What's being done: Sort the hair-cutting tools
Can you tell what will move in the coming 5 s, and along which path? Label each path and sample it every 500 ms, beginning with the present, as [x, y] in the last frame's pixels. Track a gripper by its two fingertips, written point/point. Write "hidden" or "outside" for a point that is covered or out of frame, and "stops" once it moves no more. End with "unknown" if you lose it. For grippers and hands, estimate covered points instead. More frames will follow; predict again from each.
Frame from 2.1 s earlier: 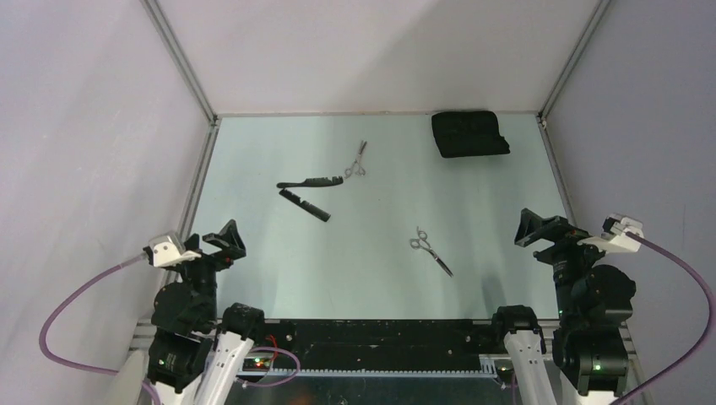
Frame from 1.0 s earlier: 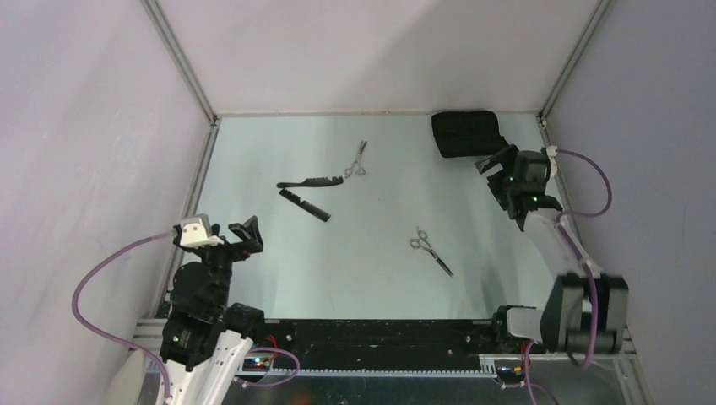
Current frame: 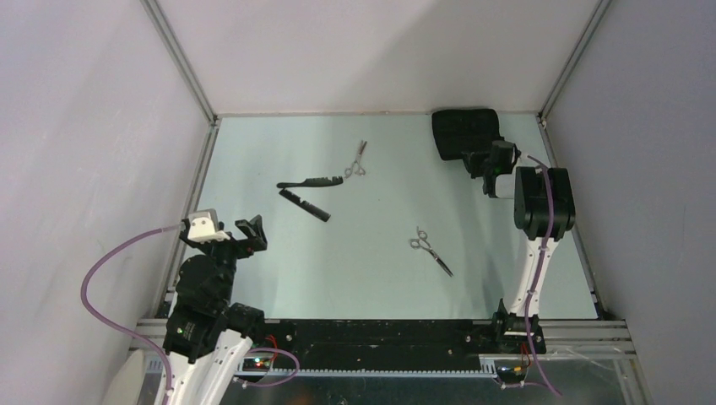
black zip case: [468, 133] [458, 152] [392, 181] [359, 236] [355, 255] [356, 256] [356, 256] [360, 256] stops
robot's left gripper: [223, 221]/[258, 214] [221, 221]/[256, 215] [219, 223]/[254, 216] [219, 224]/[255, 216] [221, 223]/[256, 216] [224, 223]/[260, 216] [227, 223]/[262, 217] [227, 223]/[262, 217] [229, 222]/[264, 217] [243, 223]/[275, 212] [259, 218]/[286, 201]
robot's right gripper: [464, 153]/[463, 155] [460, 166]/[460, 166] [410, 201]/[410, 201] [378, 252]/[378, 252] [382, 261]/[385, 262] [389, 252]/[400, 252] [389, 264]/[404, 262] [401, 265]/[401, 265] [407, 259]/[407, 259] [395, 255]/[405, 251] [411, 225]/[439, 221]

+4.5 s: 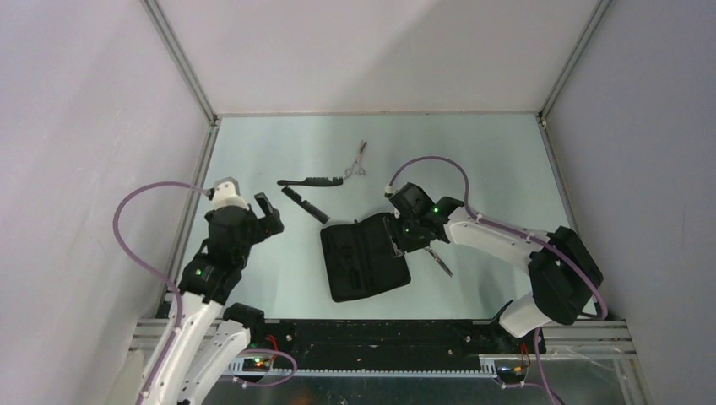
straight black comb: [305, 205] [305, 205] [305, 205] [305, 205] [305, 205] [301, 216] [295, 232] [298, 236] [298, 236] [296, 239] [292, 242]
robot's left gripper: [245, 222]/[277, 211] [260, 217]/[286, 199] [279, 207]/[299, 195] [296, 211]/[311, 201] [301, 208]/[312, 199] [296, 212]/[301, 209] [288, 232]/[292, 230] [289, 239]/[307, 228] [295, 243]/[310, 231] [297, 248]/[306, 244] [289, 262]/[301, 259]
robot's right gripper: [394, 253]/[406, 249] [414, 225]/[443, 221] [443, 217]/[473, 218] [447, 217]/[478, 221] [448, 217]/[478, 221] [448, 217]/[478, 221] [449, 216]/[478, 221] [450, 216]/[479, 221] [450, 216]/[480, 221] [445, 219]/[473, 222] [432, 228]/[458, 229]

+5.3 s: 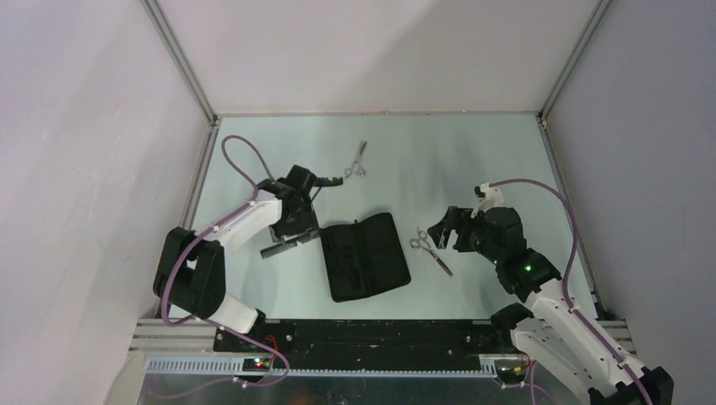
robot's left gripper: [284, 240]/[309, 233] [282, 232]/[311, 226] [277, 240]/[306, 235] [282, 234]/[310, 241] [287, 226]/[313, 230] [281, 227]/[308, 227] [287, 232]/[312, 242] [296, 230]/[316, 240] [296, 231]/[305, 232] [292, 231]/[306, 232] [300, 233]/[308, 234]
robot's right gripper: [429, 230]/[455, 229] [428, 234]/[454, 233] [425, 237]/[451, 236] [424, 238]/[450, 237] [424, 238]/[450, 237] [425, 238]/[451, 237] [425, 238]/[451, 237] [426, 238]/[452, 237] [431, 237]/[456, 238] [433, 236]/[458, 240] [426, 241]/[452, 245]

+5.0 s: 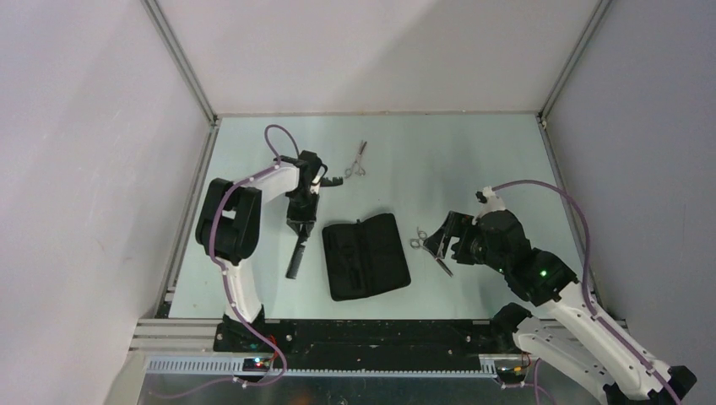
straight black comb: [298, 251] [300, 251] [268, 263] [259, 265] [257, 271] [257, 272] [257, 272] [257, 272] [264, 266] [273, 260] [272, 264]
robot's left gripper: [300, 234]/[308, 234] [301, 234]/[307, 234] [306, 230]/[306, 230] [281, 240]/[303, 234] [251, 251]/[280, 239] [254, 256]/[275, 246] [268, 254]/[281, 245] [240, 263]/[262, 242] [249, 266]/[265, 248] [276, 254]/[285, 244] [265, 257]/[284, 237]
robot's right gripper: [425, 242]/[451, 246] [415, 244]/[441, 247] [400, 247]/[426, 248] [391, 248]/[418, 247] [392, 251]/[419, 245] [392, 252]/[419, 243] [396, 249]/[422, 241] [398, 250]/[425, 241] stops

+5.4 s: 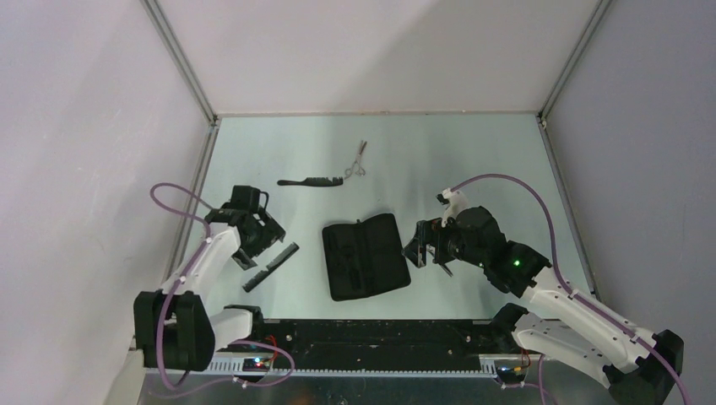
black zip case: [366, 257] [366, 257] [366, 257] [366, 257] [366, 257] [366, 257] [378, 231] [384, 220] stops
straight black comb: [271, 267] [271, 267] [271, 267] [293, 269] [311, 262] stops
robot's left gripper: [255, 263]/[279, 241] [257, 260]/[288, 253] [281, 259]/[294, 257] [303, 257]/[306, 256] [298, 246]/[311, 237] [268, 243]/[296, 228] [270, 252]/[298, 237] [277, 260]/[304, 244] [283, 251]/[302, 238] [289, 243]/[303, 234] [295, 245]/[305, 238]
robot's right gripper: [403, 251]/[429, 242] [402, 252]/[428, 243] [402, 252]/[428, 243] [398, 257]/[423, 248] [398, 251]/[414, 247] [399, 240]/[400, 240] [413, 214]/[413, 214] [411, 204]/[420, 206] [380, 209]/[407, 203] [369, 228]/[396, 218] [358, 242]/[384, 228]

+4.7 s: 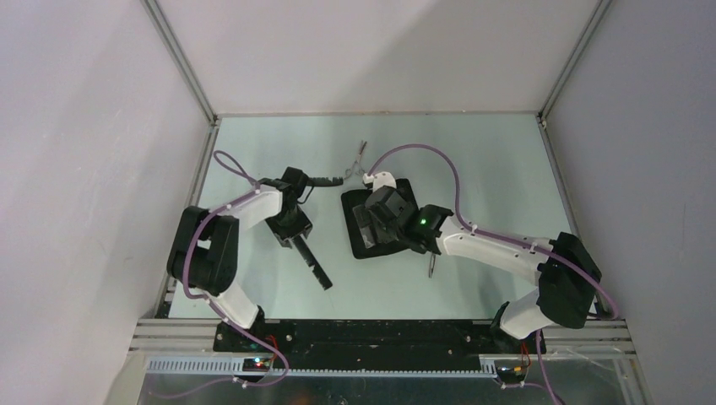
robot's left gripper: [290, 246]/[304, 237] [297, 244]/[305, 239] [304, 245]/[310, 241] [312, 245]/[315, 242] [288, 239]/[310, 219] [242, 235]/[269, 214] [231, 243]/[261, 226] [257, 244]/[285, 229] [288, 241]/[302, 236] [310, 236]/[313, 235] [315, 238]/[316, 238]
robot's right gripper: [366, 233]/[392, 221] [355, 247]/[380, 232] [342, 267]/[365, 248] [339, 281]/[358, 261] [330, 280]/[348, 261] [325, 291]/[341, 273] [337, 293]/[342, 288] [381, 283]/[381, 283] [360, 274]/[373, 263] [348, 283]/[362, 271] [338, 283]/[352, 271]

